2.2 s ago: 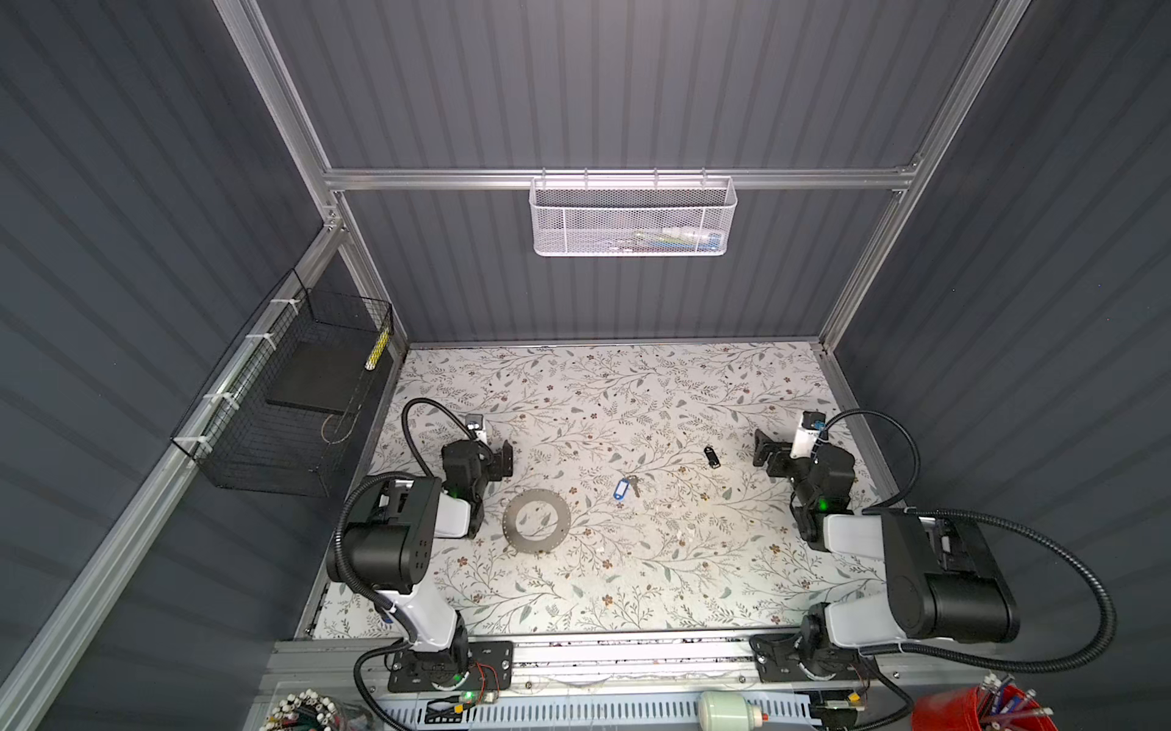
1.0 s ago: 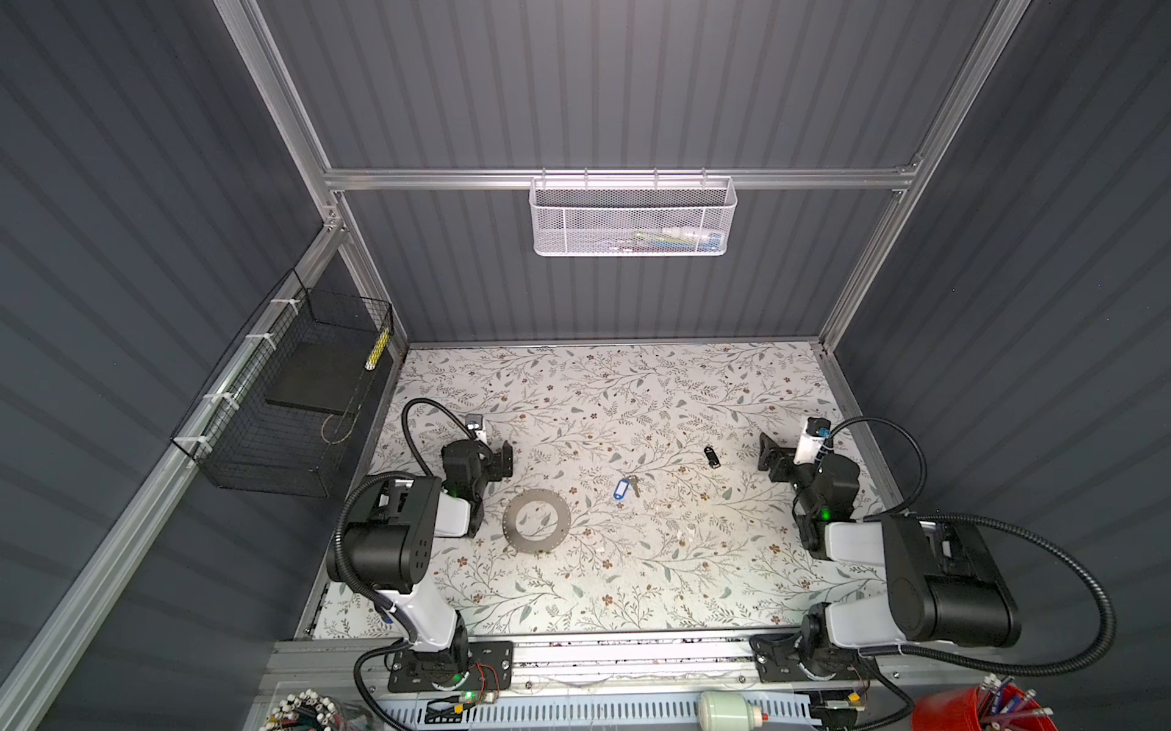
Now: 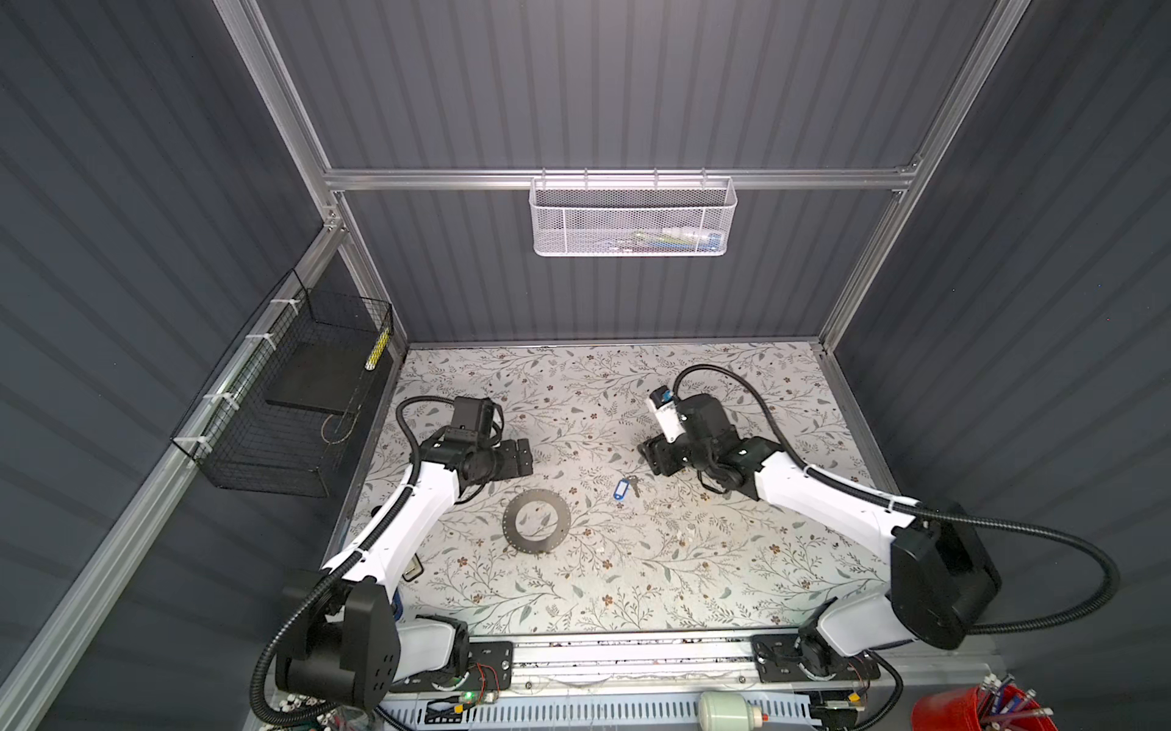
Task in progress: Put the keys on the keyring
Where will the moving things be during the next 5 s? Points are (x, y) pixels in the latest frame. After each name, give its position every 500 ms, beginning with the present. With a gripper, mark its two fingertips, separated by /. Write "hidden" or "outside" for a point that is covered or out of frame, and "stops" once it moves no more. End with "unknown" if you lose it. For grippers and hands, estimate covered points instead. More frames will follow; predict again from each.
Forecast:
large flat metal keyring: (536, 521) (536, 521) (536, 521) (538, 521) (561, 516) (576, 514) stops
robot's left gripper: (488, 467)/(530, 459) (487, 513)/(530, 497) (502, 520)/(542, 503) (501, 526)/(542, 510) (527, 524)/(567, 510) (541, 501)/(582, 490) (505, 480)/(546, 466) (500, 476)/(540, 461) (506, 480)/(545, 464) stops
robot's right gripper: (640, 447)/(666, 433) (617, 479)/(642, 461) (620, 483)/(644, 464) (626, 482)/(652, 463) (641, 474)/(668, 457) (639, 477)/(656, 462) (606, 528)/(604, 513) (593, 536)/(590, 523) (591, 541)/(588, 529) stops

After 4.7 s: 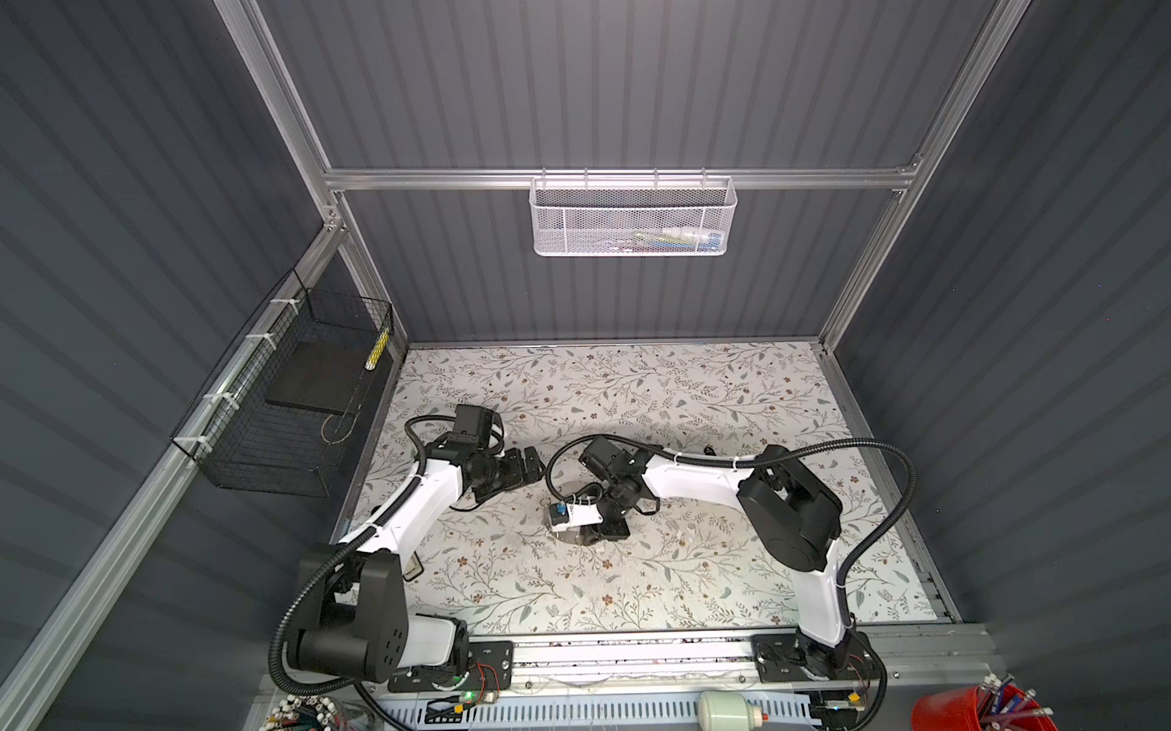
large flat metal keyring: (576, 514) (576, 514) (581, 506) (582, 502) (583, 502) (592, 499) (598, 498) (598, 501) (595, 505) (598, 509) (590, 495)
robot's left gripper: (505, 486)/(544, 471) (500, 488)/(541, 476) (498, 486)/(539, 476) (505, 431)/(542, 437) (549, 434)/(563, 457) (566, 465)/(571, 480) (569, 469)/(573, 486) (576, 467)/(581, 484) (585, 475)/(589, 486) (590, 481)/(591, 486) (589, 474)/(589, 474)
robot's right gripper: (586, 545)/(583, 535) (584, 542)/(583, 538) (585, 542)/(585, 541) (587, 476)/(587, 475) (597, 478)/(597, 478) (606, 476)/(606, 474) (603, 470)/(603, 470) (601, 477)/(601, 476) (599, 481)/(599, 480) (596, 484)/(596, 484) (601, 475)/(605, 457)

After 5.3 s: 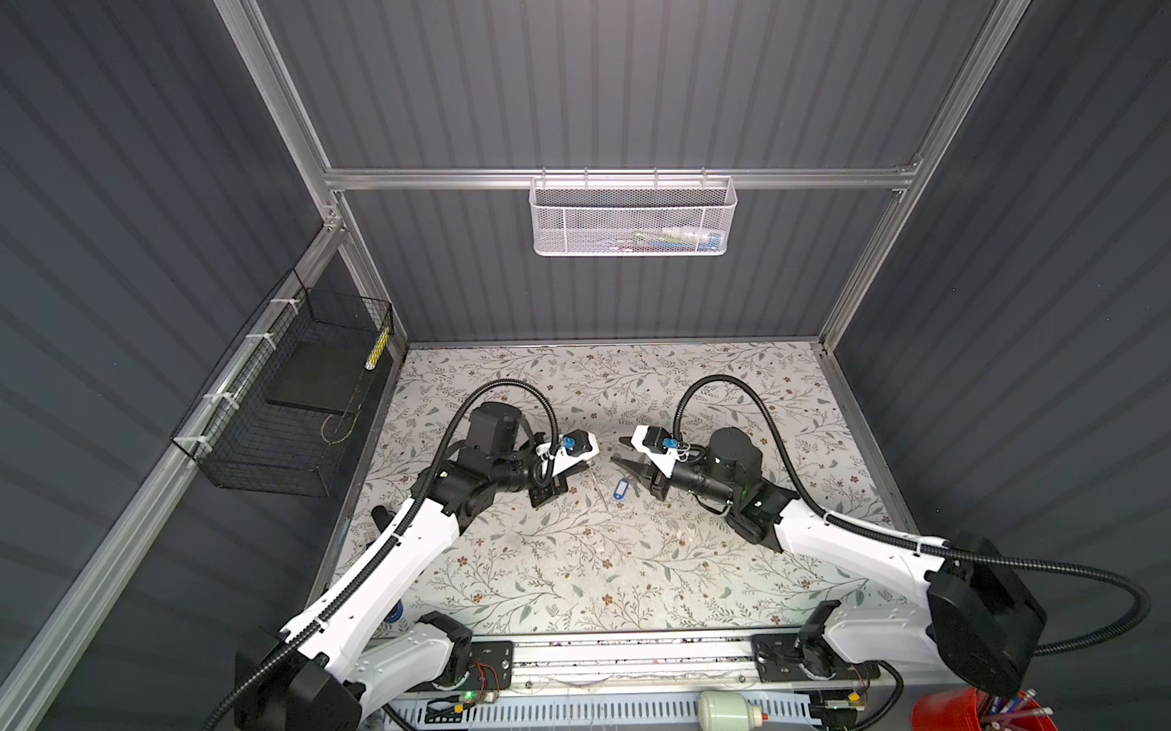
large flat metal keyring: (585, 486) (600, 500) (611, 507) (609, 508) (599, 508) (602, 505) stops
robot's left gripper: (587, 468)/(587, 468) (595, 471)/(595, 471) (598, 474)/(598, 475) (602, 479)/(602, 479) (604, 479)/(604, 480) (605, 474)/(605, 482) stops
robot's right gripper: (612, 458)/(619, 441) (618, 488)/(622, 472) (612, 487)/(615, 475) (609, 482)/(611, 469) (608, 481)/(609, 475) (609, 477)/(609, 477) (608, 476)/(609, 475) (607, 484)/(607, 484) stops

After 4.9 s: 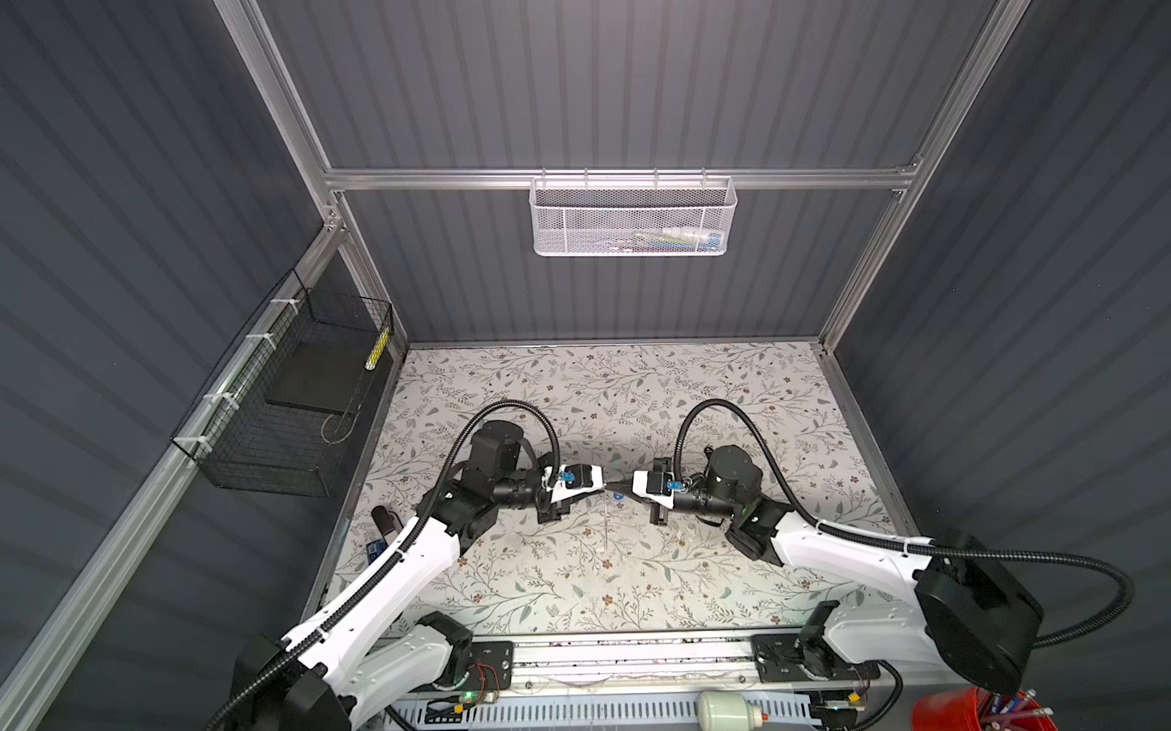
large flat metal keyring: (608, 508) (611, 508) (607, 508) (606, 509) (606, 507) (607, 496) (597, 493) stops
robot's left gripper: (601, 484)/(602, 491) (603, 486)/(603, 491) (602, 488)/(602, 488) (594, 481)/(594, 481) (593, 484)/(593, 484) (594, 477)/(594, 477) (595, 468)/(595, 468) stops
robot's right gripper: (607, 486)/(607, 486) (607, 487)/(607, 486) (606, 493)/(608, 475) (627, 495)/(633, 474) (632, 489)/(638, 474) (651, 465)/(661, 461) (665, 459)/(676, 458) (669, 461)/(682, 461) (640, 457)/(650, 452) (634, 460)/(637, 451) (630, 466)/(630, 458)

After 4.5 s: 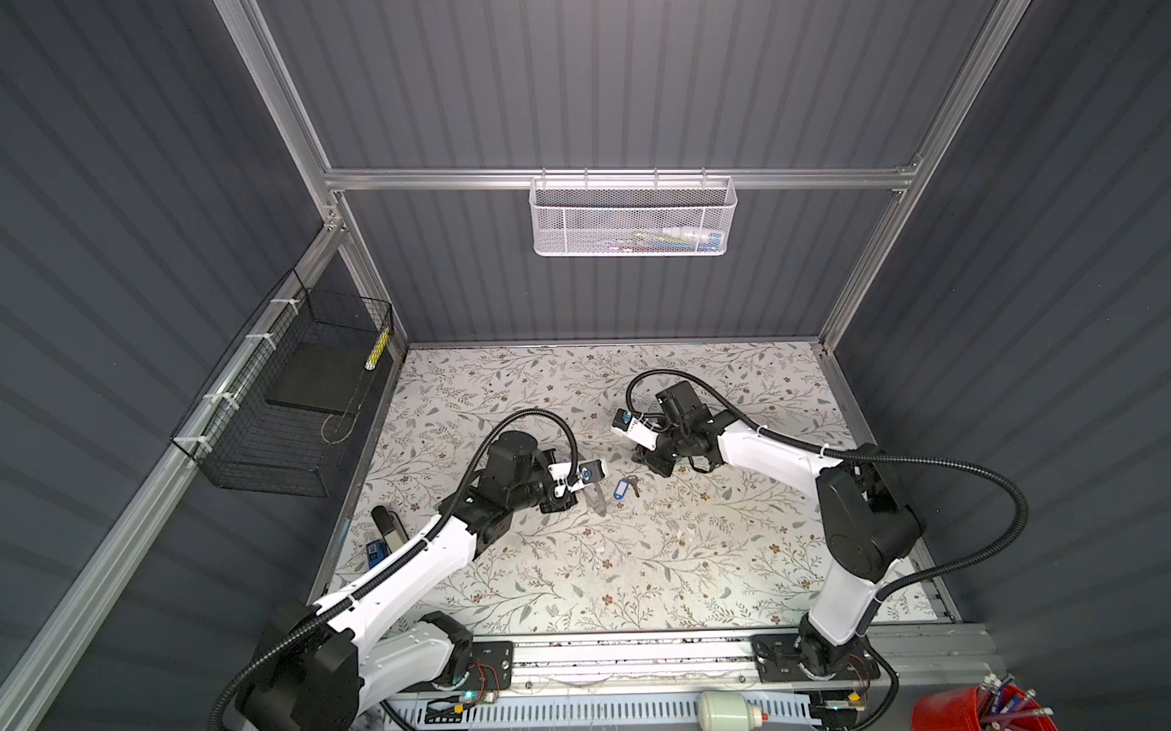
key with blue tag: (626, 488) (626, 488) (626, 488) (626, 488) (625, 488) (628, 491) (648, 501) (659, 506) stops
robot's right gripper: (634, 460)/(637, 451) (630, 466)/(630, 458) (634, 473)/(633, 463) (644, 487)/(646, 475) (630, 488)/(636, 475) (628, 492)/(634, 481) (663, 516)/(666, 506) (667, 502)/(678, 492) (670, 507)/(682, 501) stops

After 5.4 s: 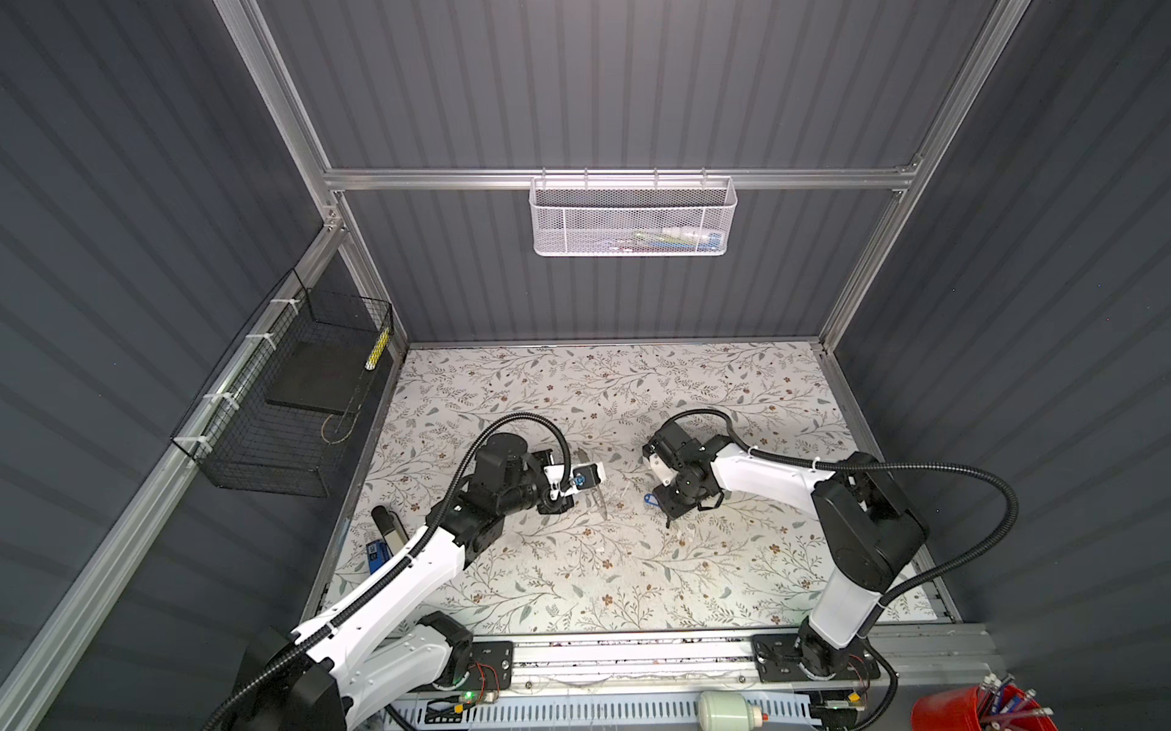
large flat metal keyring: (598, 490) (598, 490) (598, 490) (598, 491) (599, 493) (600, 493) (600, 493) (606, 499) (618, 515) (633, 506) (636, 508)
robot's left gripper: (588, 467)/(588, 468) (588, 467)/(588, 468) (588, 467)/(588, 468) (589, 468)/(589, 468) (590, 468)/(590, 469) (590, 468)/(590, 469) (590, 468)/(590, 469) (595, 474)/(595, 475) (611, 490)/(611, 490) (628, 500)/(628, 500) (633, 507)/(633, 508)

